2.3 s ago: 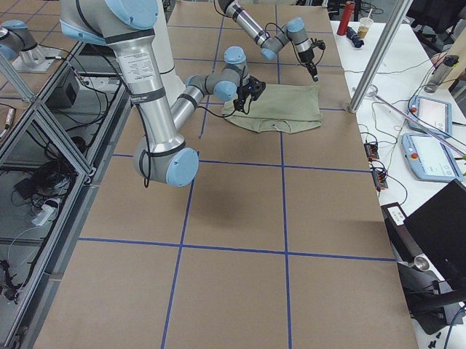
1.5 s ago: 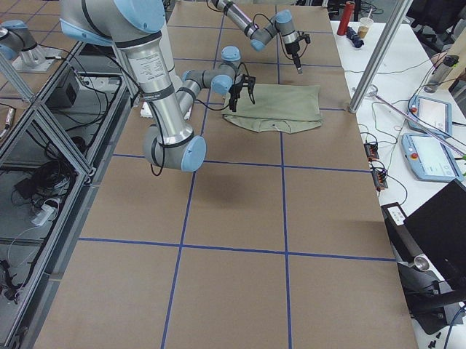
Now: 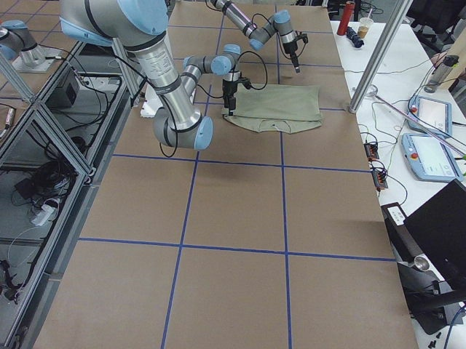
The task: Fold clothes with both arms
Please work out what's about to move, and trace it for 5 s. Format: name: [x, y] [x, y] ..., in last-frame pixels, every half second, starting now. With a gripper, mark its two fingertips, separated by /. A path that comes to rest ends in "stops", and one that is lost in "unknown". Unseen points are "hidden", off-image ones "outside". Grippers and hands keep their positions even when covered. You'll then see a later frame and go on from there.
robot's right gripper: [226, 110]/[230, 117] [225, 119]/[230, 125] [223, 122]/[230, 129] [239, 111]/[245, 119] [254, 113]/[259, 121] [259, 123]/[265, 132] [262, 121]/[268, 131] [274, 113]/[279, 123] [285, 120]/[290, 130] [292, 122]/[297, 132] [267, 109]/[264, 121]

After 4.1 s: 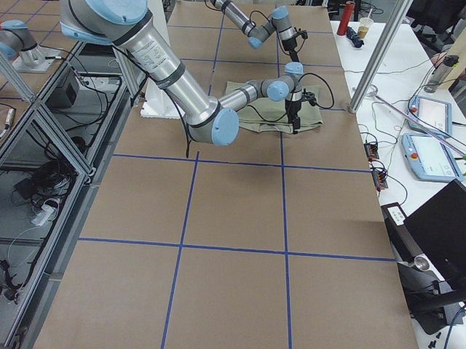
robot's left gripper: [297, 67]/[299, 70] [295, 67]/[297, 70] [291, 65]/[291, 67] [288, 65]/[290, 66] [288, 65]/[290, 66] [288, 65]/[290, 66] [287, 66]/[289, 66] [260, 76]/[264, 77] [233, 79]/[238, 82] [227, 81]/[231, 85] [227, 83]/[230, 86]
robot's right gripper: [290, 124]/[295, 133] [288, 118]/[292, 129] [259, 106]/[254, 118] [239, 108]/[229, 118] [235, 112]/[226, 121] [230, 118]/[226, 121] [229, 117]/[229, 117] stops

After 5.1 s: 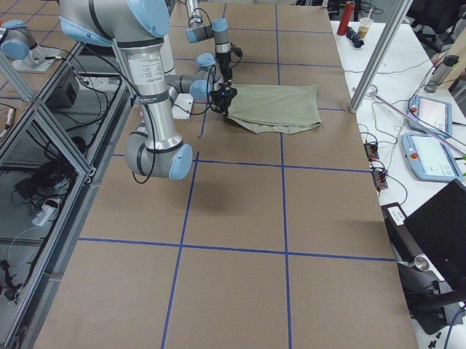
robot's left gripper: [227, 83]/[230, 86] [228, 85]/[228, 86] [225, 78]/[225, 78] [214, 65]/[214, 65] [238, 61]/[238, 61] [272, 61]/[272, 61] [283, 70]/[283, 70] [300, 72]/[301, 73] [305, 65]/[307, 68] [302, 43]/[301, 47] [294, 23]/[292, 27]
robot's right gripper: [228, 115]/[227, 116] [227, 115]/[227, 116] [226, 110]/[226, 111] [215, 96]/[214, 97] [241, 91]/[240, 91] [274, 97]/[274, 98] [288, 105]/[287, 106] [306, 116]/[302, 123] [317, 116]/[311, 130] [317, 145]/[315, 162] [301, 175]/[302, 194]

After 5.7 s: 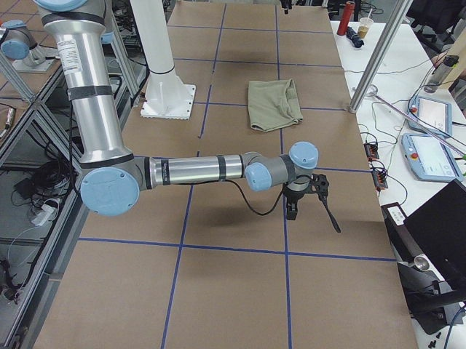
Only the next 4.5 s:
robot's left gripper: [290, 10]/[286, 14] outside/[286, 5] outside/[275, 5] outside/[272, 2] outside outside stops
robot's right gripper: [289, 196]/[289, 217] [281, 203]/[281, 225] [277, 204]/[276, 226] [274, 202]/[274, 224] [271, 208]/[272, 231] stops

